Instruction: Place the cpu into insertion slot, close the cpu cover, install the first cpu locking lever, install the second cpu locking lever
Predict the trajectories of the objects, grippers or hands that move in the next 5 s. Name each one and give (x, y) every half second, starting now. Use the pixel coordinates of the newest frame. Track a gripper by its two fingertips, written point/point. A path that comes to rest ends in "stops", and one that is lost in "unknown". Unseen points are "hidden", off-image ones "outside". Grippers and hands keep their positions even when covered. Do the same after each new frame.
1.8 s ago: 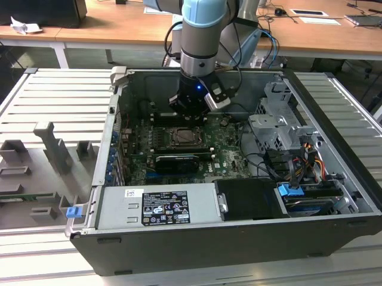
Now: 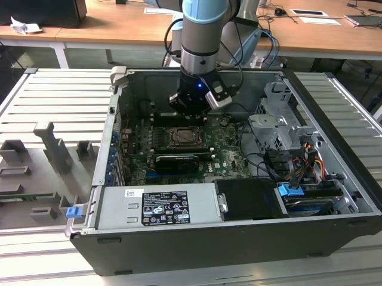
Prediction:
gripper: (191, 126)/(191, 126) (192, 127)/(191, 127) (192, 127)/(191, 127) (192, 124)/(192, 124) (193, 129)/(192, 129) (193, 128)/(193, 128) (194, 129)/(193, 129) (194, 133)/(194, 133) (194, 136)/(194, 136) (193, 141)/(193, 141) (188, 142)/(187, 142)

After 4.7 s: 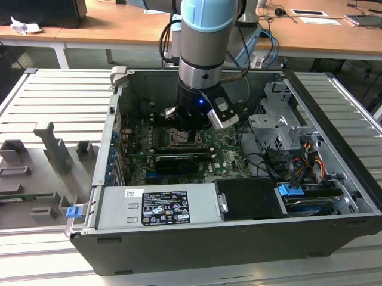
metal CPU locking lever: (187, 139) (186, 141) (185, 143) (185, 144) stops
gripper: (192, 141)/(191, 141) (184, 142)/(184, 143) (181, 145)/(180, 145) (176, 147)/(176, 147) (171, 148)/(171, 148) (170, 149)/(169, 149) stops

